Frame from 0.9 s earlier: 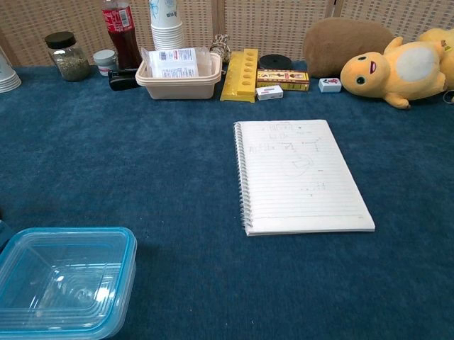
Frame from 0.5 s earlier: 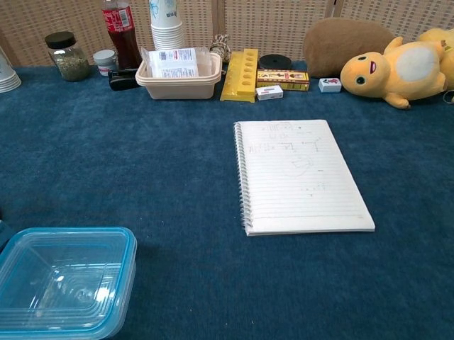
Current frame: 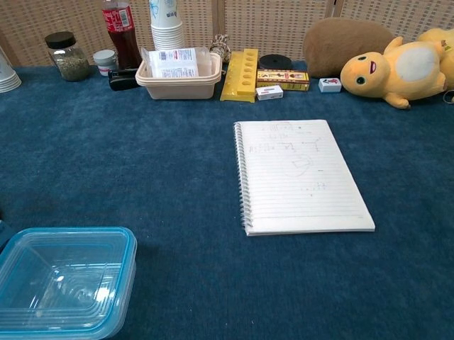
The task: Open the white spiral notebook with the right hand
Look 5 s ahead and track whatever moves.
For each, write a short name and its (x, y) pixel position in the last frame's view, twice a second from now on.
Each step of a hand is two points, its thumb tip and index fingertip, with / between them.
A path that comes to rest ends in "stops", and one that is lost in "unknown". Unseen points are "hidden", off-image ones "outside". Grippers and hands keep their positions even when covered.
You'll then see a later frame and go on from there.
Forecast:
white spiral notebook: (297, 178) (297, 178) (297, 178) (297, 178) (296, 178) (296, 178) (287, 170) (283, 159) (277, 151) (275, 156) (241, 168)
right robot hand: outside (421, 227)/(394, 132) (389, 232)/(359, 144) (377, 242)/(347, 154) (370, 239)/(338, 155) (363, 234)/(332, 152) (352, 213)/(332, 127) (345, 180)/(342, 82) (312, 153)/(315, 45) (252, 138)/(259, 29) (183, 177)/(187, 64)

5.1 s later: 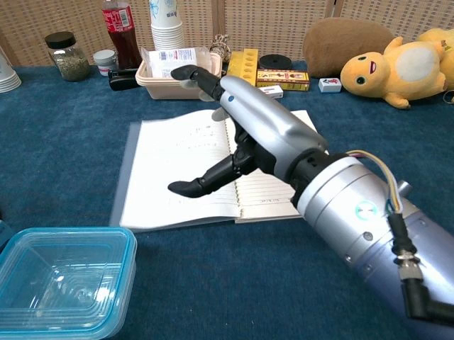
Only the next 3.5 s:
right robot hand: (170, 187)/(172, 74) (214, 167)/(216, 59) (345, 146)/(349, 38) (419, 145)/(423, 33) (432, 149)/(432, 36) outside outside outside

